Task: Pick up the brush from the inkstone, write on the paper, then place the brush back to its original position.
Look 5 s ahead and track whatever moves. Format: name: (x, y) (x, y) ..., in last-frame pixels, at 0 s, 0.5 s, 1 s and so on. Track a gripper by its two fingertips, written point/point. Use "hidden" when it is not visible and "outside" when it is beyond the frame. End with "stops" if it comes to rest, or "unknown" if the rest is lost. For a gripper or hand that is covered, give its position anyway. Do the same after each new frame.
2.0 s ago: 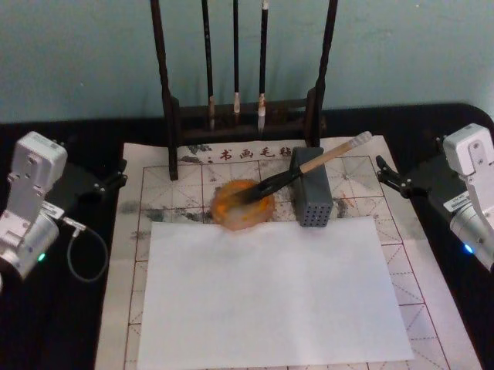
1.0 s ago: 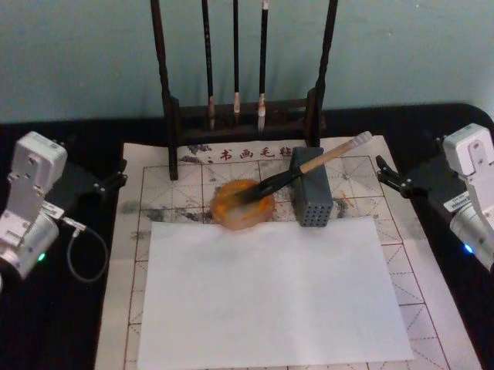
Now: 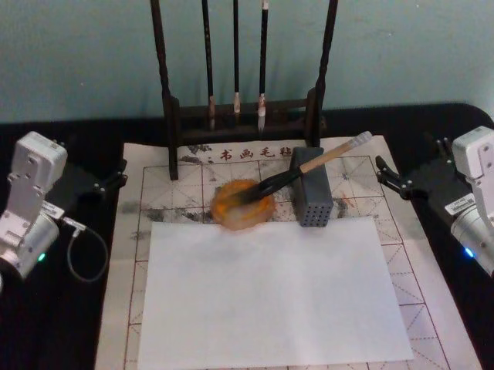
robot's right gripper: (380, 158)/(425, 134) (380, 157)/(424, 141) (363, 158)/(399, 151) (357, 147)/(380, 153) (347, 138)/(365, 148) (339, 131)/(354, 144) (336, 128)/(350, 143) (335, 128)/(347, 143) (337, 132)/(349, 147) stops

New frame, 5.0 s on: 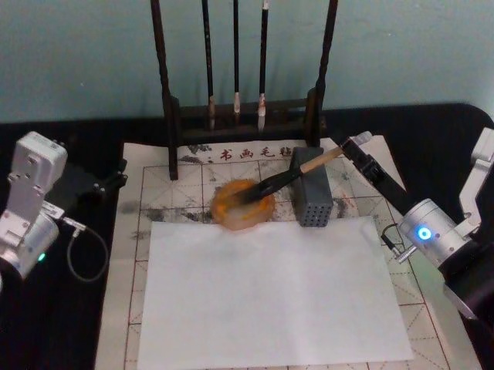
large calligraphy brush with wooden handle: (295, 171) (295, 171) (295, 171) (294, 172) (295, 171) (297, 163) (297, 157) (297, 162) (296, 175) (296, 187) (291, 191)
robot's right gripper: (337, 131)/(350, 147) (337, 132)/(349, 146) (340, 135)/(346, 143) (343, 139)/(345, 142) (343, 139)/(345, 142) (349, 129)/(351, 133) (351, 125)/(353, 128) (352, 117)/(354, 120) (359, 120)/(360, 122) (344, 137)/(346, 137) (325, 143)/(328, 141)

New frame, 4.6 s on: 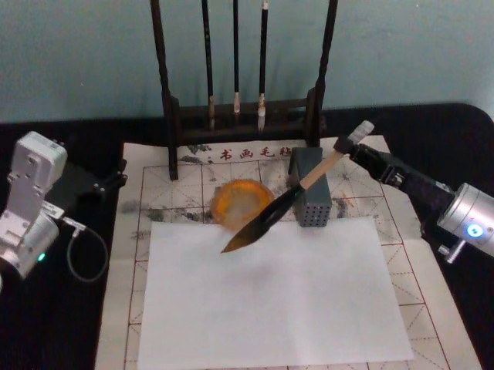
large calligraphy brush with wooden handle: (296, 190) (289, 192) (283, 193) (277, 196) (277, 199) (280, 198) (287, 195) (292, 189) (297, 182) (298, 171) (295, 156)
robot's right gripper: (340, 139)/(342, 138) (322, 144)/(325, 141) (313, 143)/(316, 140) (308, 147)/(311, 143) (307, 150)/(311, 147) (309, 150)/(313, 147) (317, 147)/(321, 144) (323, 143)/(327, 140) (328, 135)/(332, 131) (331, 125)/(335, 122) (333, 110)/(337, 109)

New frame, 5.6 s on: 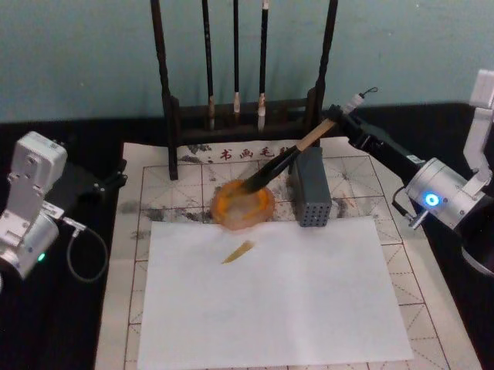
large calligraphy brush with wooden handle: (293, 150) (291, 155) (291, 159) (290, 163) (291, 167) (291, 169) stops
robot's right gripper: (333, 108)/(338, 109) (330, 114)/(334, 115) (328, 121)/(333, 122) (330, 127)/(334, 128) (332, 132)/(336, 134) (334, 137)/(338, 138) (336, 140)/(340, 142) (336, 140)/(340, 142) (336, 140)/(340, 142) (330, 137)/(342, 143) (327, 135)/(347, 145)

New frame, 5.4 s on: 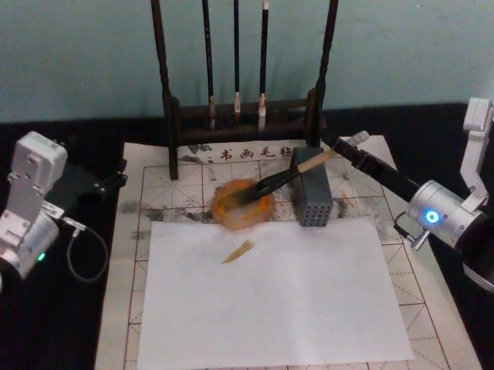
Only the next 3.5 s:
robot's right gripper: (328, 134)/(349, 144) (342, 152)/(368, 151) (349, 186)/(382, 166) (352, 185)/(387, 165) stops

